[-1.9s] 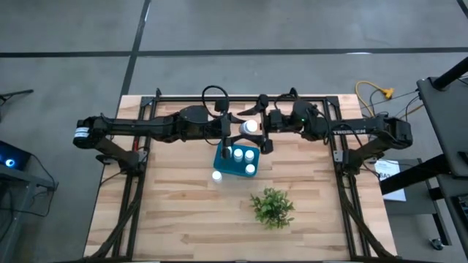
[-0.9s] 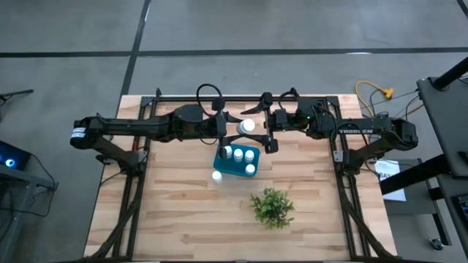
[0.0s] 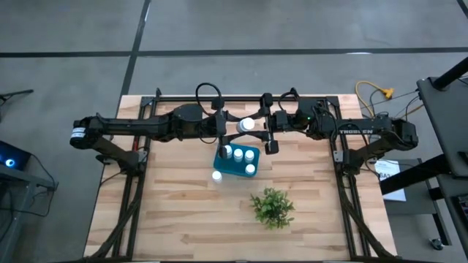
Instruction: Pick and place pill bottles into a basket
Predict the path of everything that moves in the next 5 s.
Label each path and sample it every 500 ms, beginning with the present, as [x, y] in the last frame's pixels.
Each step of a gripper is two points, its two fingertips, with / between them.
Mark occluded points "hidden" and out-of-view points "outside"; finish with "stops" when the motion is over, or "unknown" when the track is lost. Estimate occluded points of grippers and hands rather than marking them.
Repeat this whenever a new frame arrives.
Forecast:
white pill bottle: [246, 126] [246, 126] [246, 126] [246, 126] [246, 125] [245, 124] [242, 124] [238, 125] [236, 127] [235, 128] [233, 130]
robot's left gripper: [246, 121]/[246, 131] [246, 122]/[246, 132] [246, 122]/[246, 131] [246, 121]/[247, 131] [246, 121]/[247, 131] [246, 120]/[246, 130] [244, 123]/[244, 132] [237, 122]/[237, 131] [234, 122]/[234, 130] [232, 125]/[232, 133] [230, 126]/[230, 135]
robot's right gripper: [243, 129]/[242, 119] [243, 133]/[241, 117] [246, 131]/[244, 114] [246, 131]/[244, 113] [245, 132]/[243, 115] [247, 125]/[244, 109] [254, 117]/[253, 101] [258, 120]/[258, 105] [259, 121]/[260, 106] [251, 130]/[251, 116] [243, 136]/[242, 122]

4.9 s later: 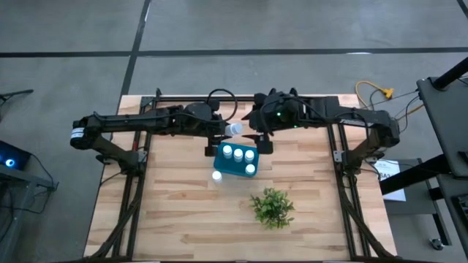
white pill bottle: [233, 130] [233, 130] [233, 130] [233, 130] [233, 130] [233, 130] [234, 129] [234, 127] [235, 120] [237, 122] [240, 134]
robot's left gripper: [230, 126]/[230, 134] [230, 127]/[230, 135] [230, 127]/[230, 135] [230, 127]/[230, 135] [230, 127]/[230, 135] [231, 127]/[230, 136] [231, 127]/[230, 135] [231, 125]/[231, 136] [229, 124]/[229, 135] [209, 124]/[210, 135] [193, 123]/[195, 134]
robot's right gripper: [243, 135]/[243, 120] [240, 138]/[238, 124] [239, 138]/[238, 123] [236, 136]/[234, 122] [235, 135]/[234, 121] [234, 135]/[233, 124] [234, 133]/[233, 125] [235, 130]/[234, 122] [237, 126]/[236, 118] [239, 124]/[239, 116] [241, 137]/[240, 130]

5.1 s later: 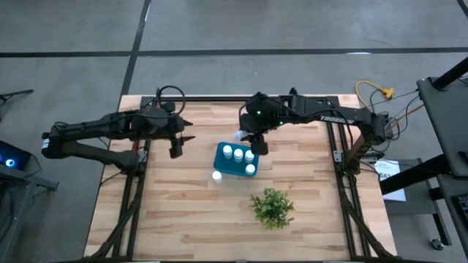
white pill bottle: [241, 136] [241, 152] [239, 157] [238, 162] [239, 164] stops
robot's right gripper: [241, 139]/[241, 132] [242, 153]/[241, 146] [240, 160]/[239, 153] [239, 163]/[238, 157] [239, 167]/[238, 162] stops

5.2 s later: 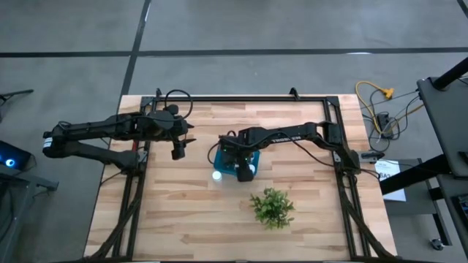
robot's left gripper: [193, 127]/[195, 138] [193, 127]/[195, 138] [192, 128]/[194, 139] [191, 131]/[192, 142] [197, 139]/[197, 150] [206, 148]/[205, 158] [203, 147]/[202, 159] [201, 149]/[199, 161] [203, 151]/[201, 162] [213, 158]/[210, 169] [216, 166]/[212, 176]
robot's right gripper: [238, 172]/[236, 164] [237, 173]/[236, 163] [231, 169]/[229, 160] [233, 174]/[230, 164] [234, 163]/[231, 153] [246, 148]/[244, 137] [263, 145]/[262, 140] [280, 152]/[280, 152] [288, 157]/[288, 157] stops

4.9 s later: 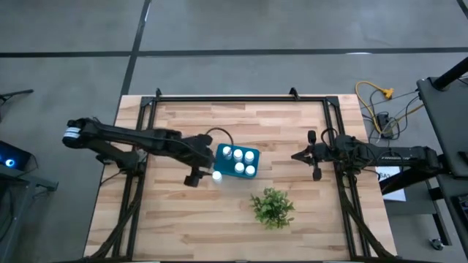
robot's left gripper: [215, 163]/[212, 173] [217, 171]/[214, 181] [217, 164]/[221, 174] [215, 171]/[223, 176] [209, 172]/[217, 178] [211, 175]/[218, 181] [213, 173]/[220, 180] [212, 174]/[219, 183] [212, 167]/[222, 177] stops

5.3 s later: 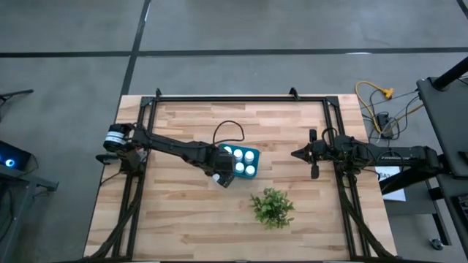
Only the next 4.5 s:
white pill bottle: [217, 178] [217, 178] [217, 178] hidden hidden hidden hidden hidden [225, 159] [225, 162]
robot's left gripper: [213, 168]/[224, 177] [211, 169]/[223, 178] [211, 172]/[222, 181] [213, 173]/[222, 181] [215, 175]/[219, 180] [209, 176]/[214, 180] [206, 172]/[211, 176] [206, 161]/[210, 166] [217, 154]/[218, 161] [218, 155]/[217, 162]

